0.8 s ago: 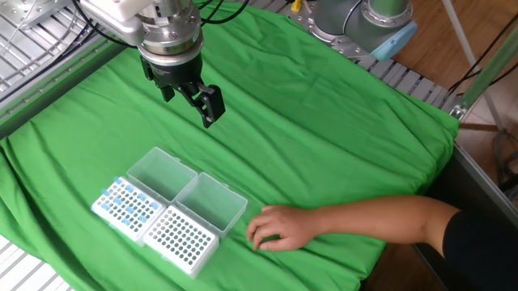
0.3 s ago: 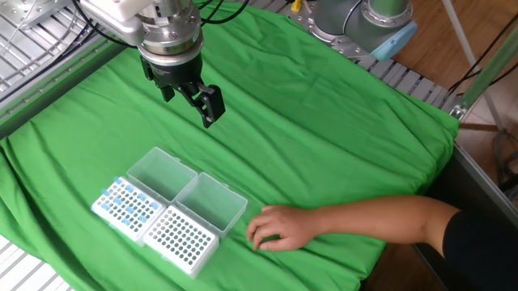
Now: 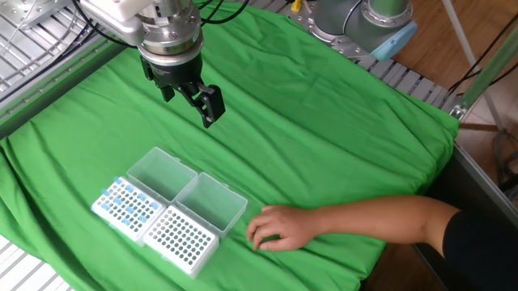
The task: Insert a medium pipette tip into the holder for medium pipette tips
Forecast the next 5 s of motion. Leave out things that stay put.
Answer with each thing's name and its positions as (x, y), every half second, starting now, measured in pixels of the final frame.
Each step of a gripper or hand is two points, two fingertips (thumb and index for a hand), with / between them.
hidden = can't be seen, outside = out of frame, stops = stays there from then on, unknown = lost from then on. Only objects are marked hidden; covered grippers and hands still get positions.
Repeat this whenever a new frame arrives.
gripper: (208, 121)/(172, 98) (208, 121)/(172, 98) (208, 121)/(172, 98) (208, 121)/(172, 98) (208, 121)/(172, 98) (208, 121)/(172, 98) (208, 121)/(172, 98) (208, 121)/(172, 98) (190, 114)/(190, 114) (186, 116)/(185, 116) (178, 116)/(178, 116)

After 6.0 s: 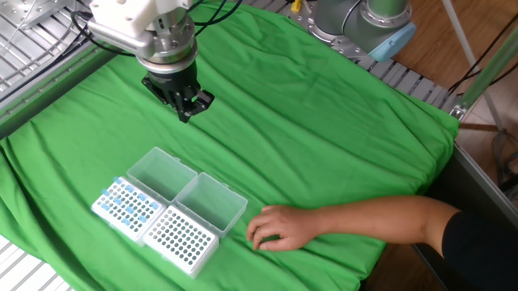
gripper: (186, 118)/(186, 117) (188, 118)/(187, 118) (195, 114)/(189, 112) (190, 116)/(175, 112) (156, 128)/(138, 126) (146, 131)/(127, 127) (140, 137)/(122, 133) (131, 155)/(113, 151) (123, 176)/(106, 171) (119, 184)/(103, 179) (120, 185)/(105, 180)

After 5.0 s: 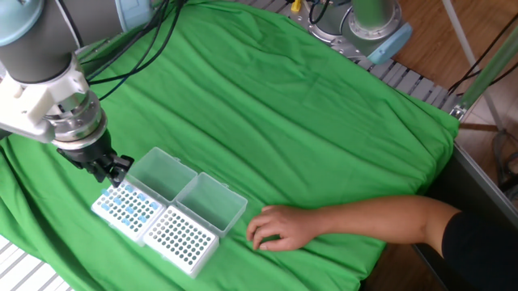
human hand: (261, 247)/(255, 249) (261, 247)/(255, 249) (261, 247)/(255, 249) (261, 247)/(255, 249) (261, 247)/(255, 249) (261, 247)/(255, 249) (261, 247)/(255, 249) (261, 245)/(256, 247) (242, 230)/(231, 227) (202, 203)/(180, 190) (198, 198)/(180, 189)
gripper: (121, 185)/(105, 180) (123, 184)/(108, 179) (126, 183)/(113, 179) (128, 180)/(121, 178) (125, 178)/(124, 178) (128, 181)/(120, 178) (126, 184)/(117, 181) (121, 184)/(118, 183) (118, 183)/(117, 182) (115, 181)/(115, 181) (112, 175)/(112, 175)

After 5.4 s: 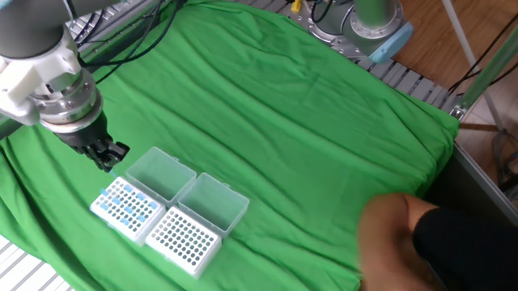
clear box with white rack of blue tips: (142, 195) (142, 195) (137, 183) (129, 168) (126, 164) stops
clear box with mostly empty white rack: (197, 226) (197, 226) (186, 214) (170, 202) (163, 203) (163, 203) (168, 207) (169, 212) (164, 211) (159, 210) (158, 211)
blue pipette tip: (113, 173) (118, 173) (129, 176) (136, 178) (138, 182) (144, 195) (148, 205) (154, 214) (158, 220) (160, 222) (160, 224)
blue pipette tip: (153, 206) (153, 206) (146, 194) (135, 178) (131, 174) hidden hidden hidden hidden hidden hidden
human hand: outside outside (190, 183)/(181, 175) (182, 166)/(176, 154) (195, 177)/(190, 165) (201, 191)/(202, 186) (209, 205)/(213, 196) (212, 213)/(219, 203) (207, 211)/(213, 201) (203, 210)/(208, 201) (202, 211)/(206, 201)
gripper: (109, 168)/(109, 168) (112, 164)/(112, 164) (134, 173)/(134, 173) (134, 169)/(134, 169) (137, 174)/(136, 174) (143, 190)/(143, 190) (148, 200)/(147, 200) (155, 209)/(155, 209) (159, 214)/(158, 213) (161, 215)/(161, 215) (160, 218)/(160, 217)

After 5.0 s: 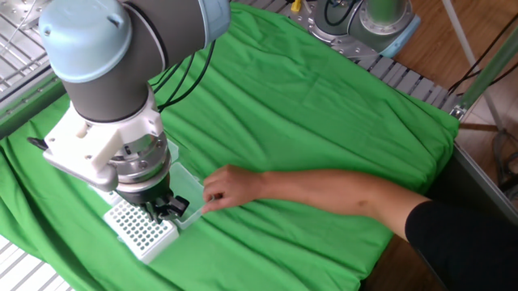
clear box with mostly empty white rack: (158, 211) (158, 211) (158, 211) (158, 211) (158, 211) (179, 223) (191, 230) stops
blue pipette tip: (160, 224) (160, 224) (161, 225) (162, 226) (165, 227) (192, 235) (209, 240) stops
human hand: (202, 211)/(206, 201) (202, 211)/(206, 202) (202, 211)/(206, 202) (202, 211)/(207, 202) (202, 212)/(207, 203) (209, 205)/(216, 199) (212, 191)/(215, 186) (189, 171)/(183, 163) (174, 161)/(169, 154) (176, 158)/(172, 154) (178, 159)/(172, 154)
gripper: (160, 217)/(160, 217) (160, 218)/(160, 218) (160, 219)/(160, 219) (163, 220)/(159, 218) (174, 219)/(159, 213) (171, 212)/(158, 208) (155, 197)/(142, 194) (149, 178)/(133, 175) (146, 169)/(130, 166) stops

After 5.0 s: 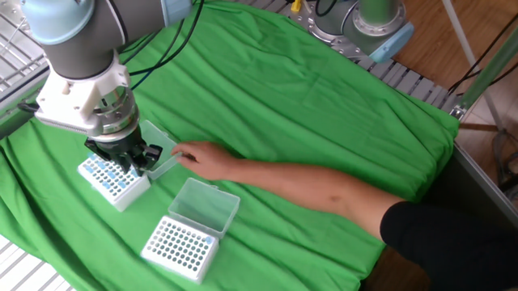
clear box with mostly empty white rack: (191, 230) (192, 230) (193, 229) (181, 209) (173, 199) stops
blue pipette tip: (209, 240) (210, 240) (210, 239) (193, 223) (182, 211) stops
blue pipette tip: (135, 174) (134, 175) (134, 176) (133, 175) (133, 173) (132, 167) (137, 167) (152, 183) (162, 196) (166, 202) (170, 205)
human hand: (178, 159)/(172, 154) (207, 186)/(204, 179) (236, 213)/(236, 205) (228, 201)/(228, 196) (221, 190)/(219, 187) stops
gripper: (144, 173)/(129, 170) (142, 176)/(129, 173) (137, 177)/(132, 176) (135, 174)/(133, 174) (133, 168)/(132, 168) (131, 160)/(130, 160) (135, 157)/(134, 157) (149, 172)/(149, 172) (160, 187)/(160, 187) (166, 196)/(166, 195) (170, 198)/(169, 198)

